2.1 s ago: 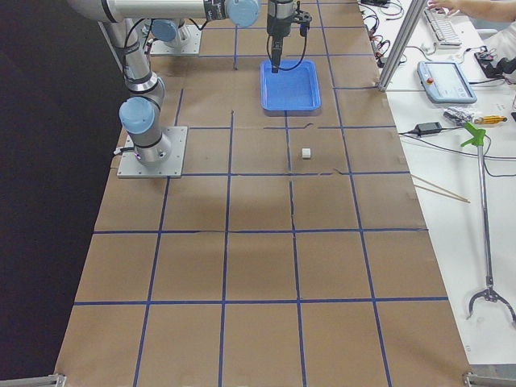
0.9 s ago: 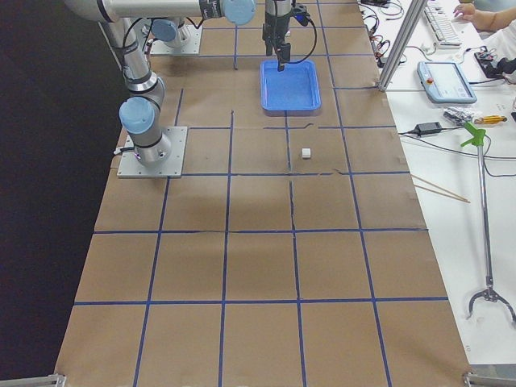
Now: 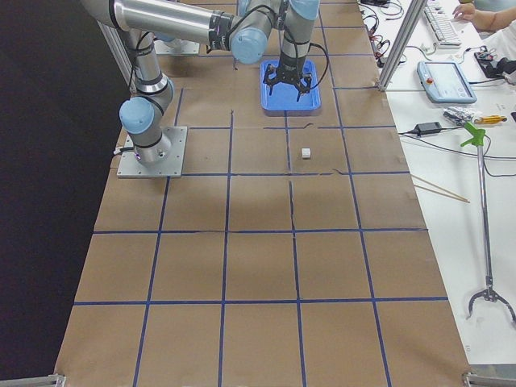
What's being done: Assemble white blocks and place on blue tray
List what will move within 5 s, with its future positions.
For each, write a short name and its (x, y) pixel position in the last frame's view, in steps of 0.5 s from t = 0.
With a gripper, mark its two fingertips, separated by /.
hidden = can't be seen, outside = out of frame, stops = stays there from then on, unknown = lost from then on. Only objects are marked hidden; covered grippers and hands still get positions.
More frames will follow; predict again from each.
white block: hidden hidden (286, 32) (286, 32) (286, 32) (286, 32) (286, 32) (287, 31) (289, 32) (289, 46) (289, 60)
robot's left gripper: (244, 24)/(247, 35) (244, 30)/(245, 41) (257, 33)/(250, 39) (277, 32)/(263, 34) (294, 28)/(278, 29) (294, 30)/(278, 29) (294, 33)/(279, 31) (293, 35)/(279, 34) (291, 33)/(285, 33) (297, 36)/(290, 35) (299, 58)/(292, 58)
robot's right gripper: (272, 93)/(296, 99) (285, 116)/(310, 117) (298, 127)/(322, 127) (301, 142)/(323, 141) (298, 145)/(319, 143) (296, 149)/(317, 147) (294, 154)/(315, 153) (294, 156)/(313, 155) (295, 155)/(313, 154) (299, 155)/(310, 154) (303, 151)/(312, 151)

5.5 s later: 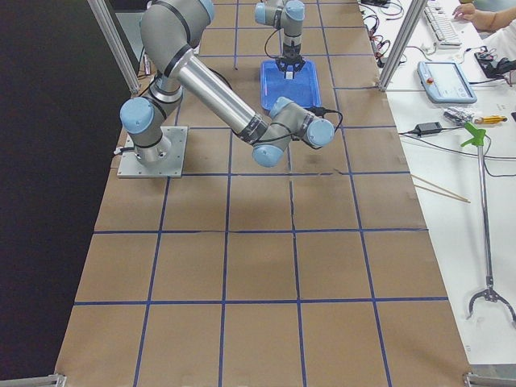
white block: (289, 74) (286, 79) (283, 84) hidden hidden hidden hidden hidden hidden hidden hidden
robot's left gripper: (292, 78)/(285, 77) (288, 84)/(280, 84) (296, 75)/(279, 75) (293, 39)/(275, 40) (285, 4)/(269, 10) outside/(270, 3) outside stops
robot's right gripper: (303, 137)/(311, 137) (289, 122)/(297, 122) (285, 118)/(293, 118) (284, 106)/(292, 106) (285, 86)/(292, 86) (284, 87)/(291, 87) (282, 89)/(289, 89) stops

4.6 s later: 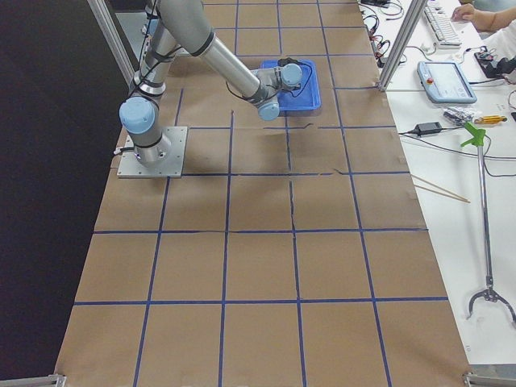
robot's right gripper: (279, 88)/(286, 89) (278, 89)/(286, 89) (278, 89)/(285, 89) (279, 88)/(286, 89) (278, 88)/(286, 89) (278, 88)/(286, 89) (280, 85)/(294, 87) (283, 85)/(302, 91) (288, 84)/(304, 95) (285, 73)/(294, 89) (273, 52)/(275, 68)

